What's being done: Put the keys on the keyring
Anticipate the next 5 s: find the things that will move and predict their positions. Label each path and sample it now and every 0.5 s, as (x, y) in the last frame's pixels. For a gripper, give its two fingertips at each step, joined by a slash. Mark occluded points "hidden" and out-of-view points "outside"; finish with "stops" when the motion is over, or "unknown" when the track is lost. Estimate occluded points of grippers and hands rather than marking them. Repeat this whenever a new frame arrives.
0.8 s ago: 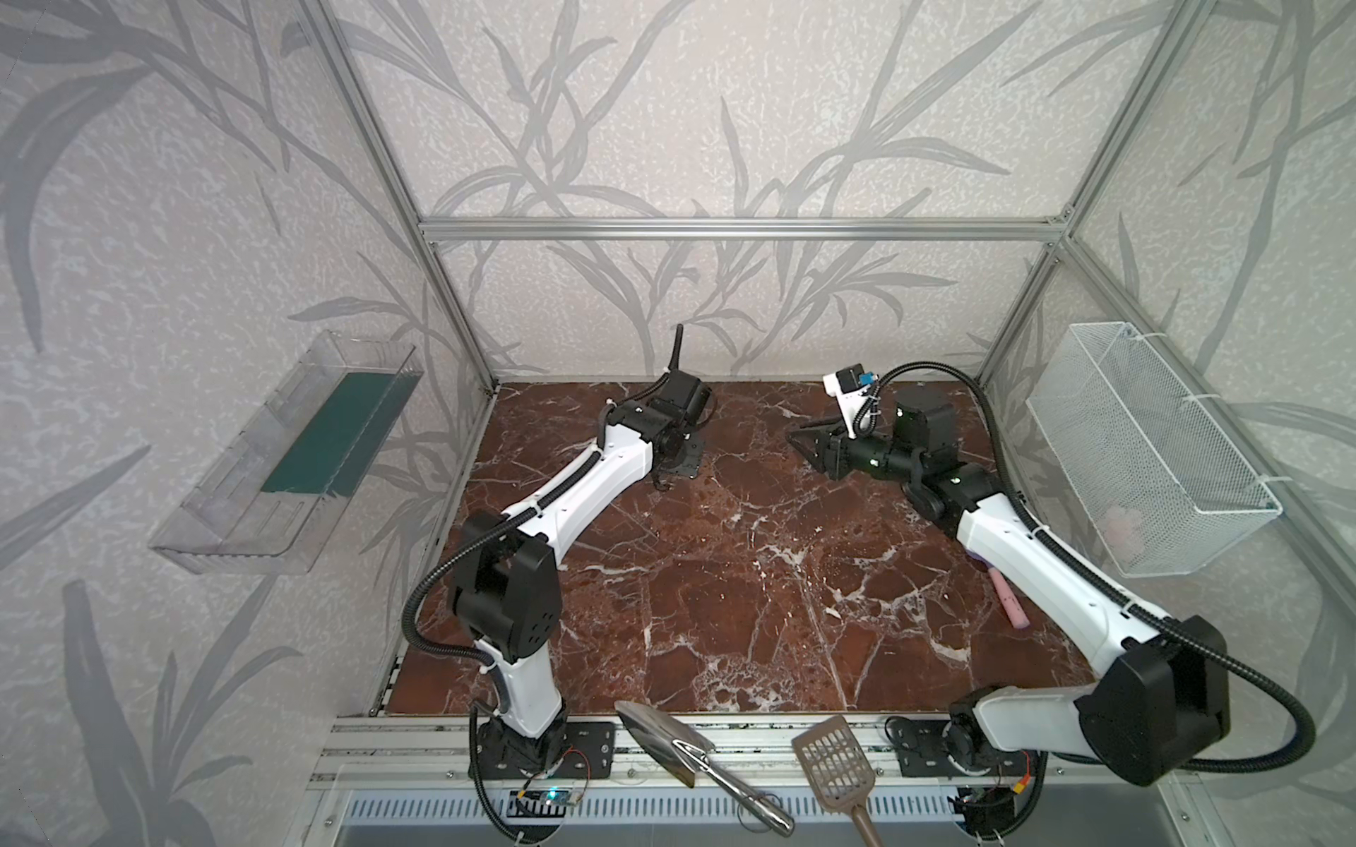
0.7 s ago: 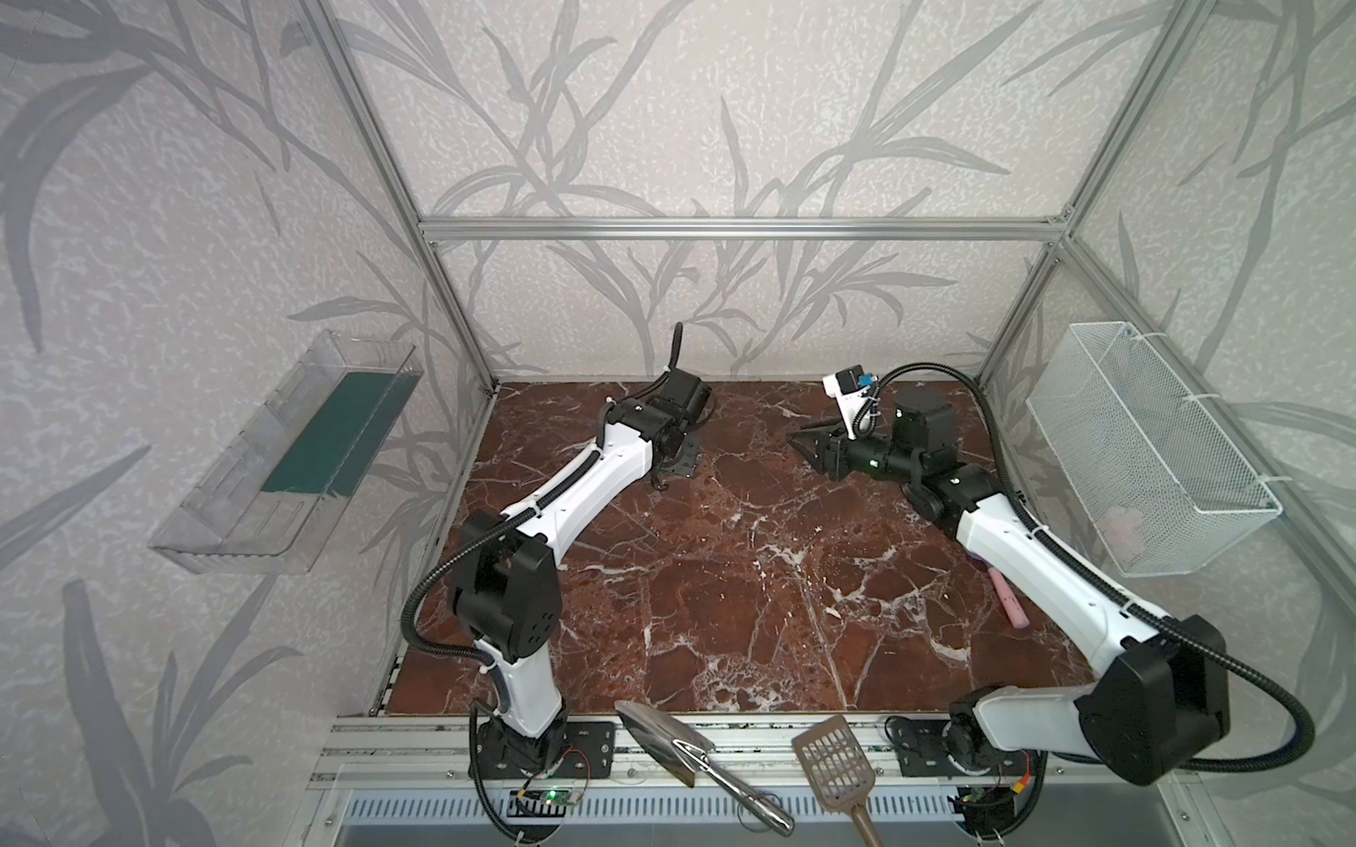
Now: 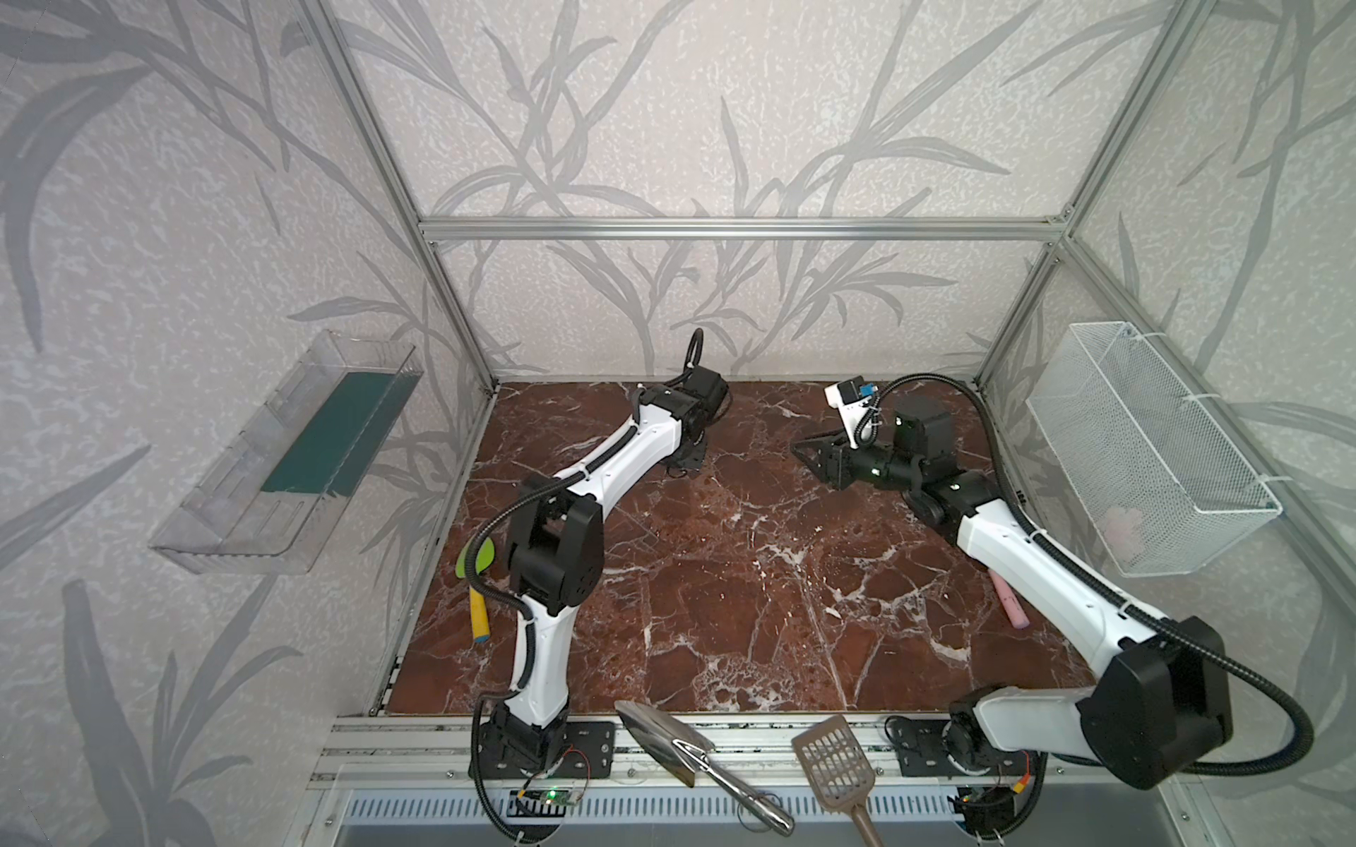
left gripper: (678, 470)/(695, 470) (693, 466)/(710, 466) (700, 466)/(717, 466) (709, 466)/(726, 466) (722, 464)/(739, 464) (733, 461)/(750, 462) (698, 454)/(712, 462) (632, 444)/(642, 463) (593, 444)/(602, 468) (576, 483)/(586, 508) (576, 510)/(587, 534)
right gripper: (792, 440)/(797, 451) (809, 439)/(814, 449) (815, 438)/(818, 449) (818, 440)/(820, 449) (820, 440)/(822, 449) (820, 440)/(822, 449) (821, 441)/(826, 454) (823, 442)/(832, 462) (844, 441)/(854, 465) stops

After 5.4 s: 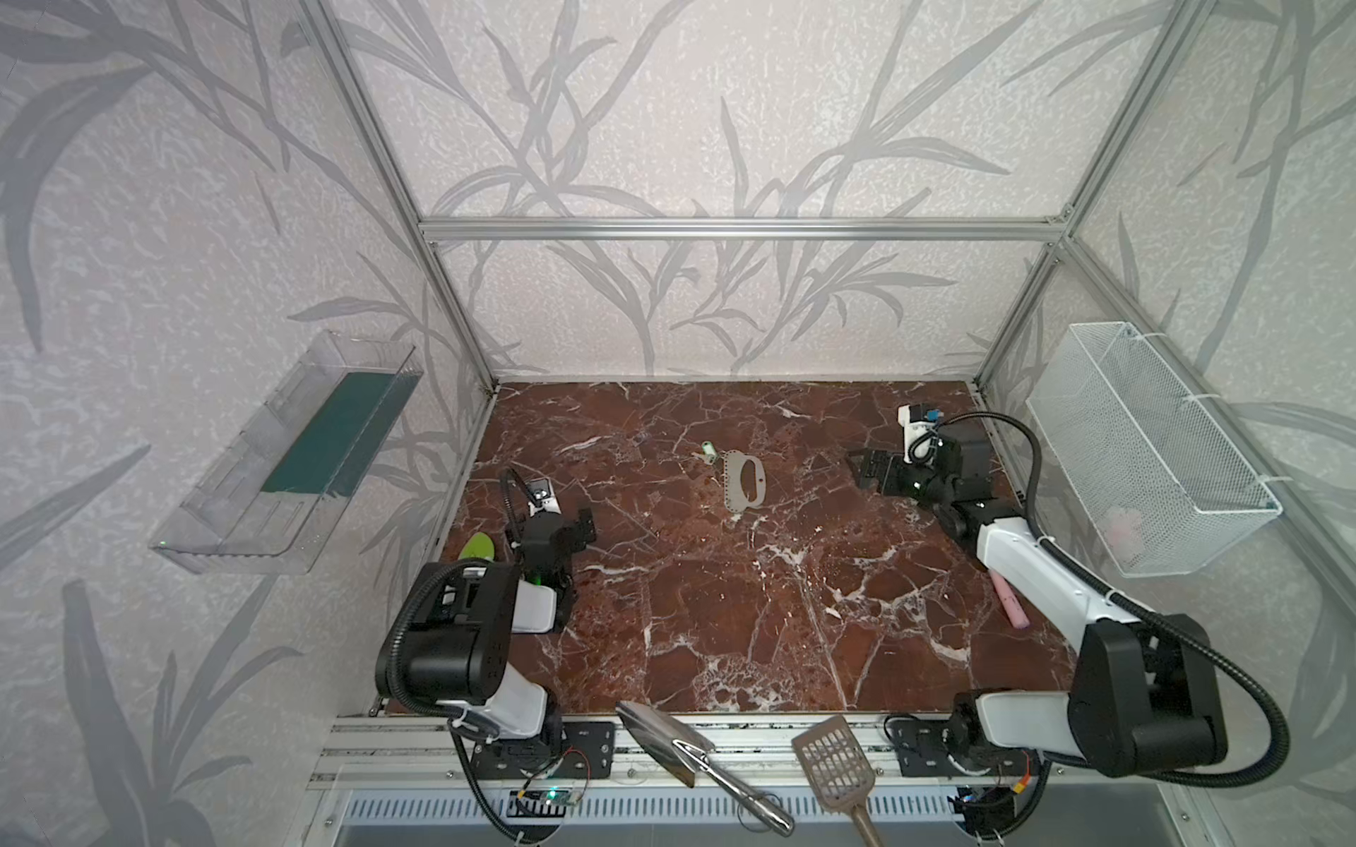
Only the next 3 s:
right gripper: (847, 455)/(858, 481) (864, 464)/(872, 492) (875, 481)/(881, 509) (868, 493)/(875, 524) stops

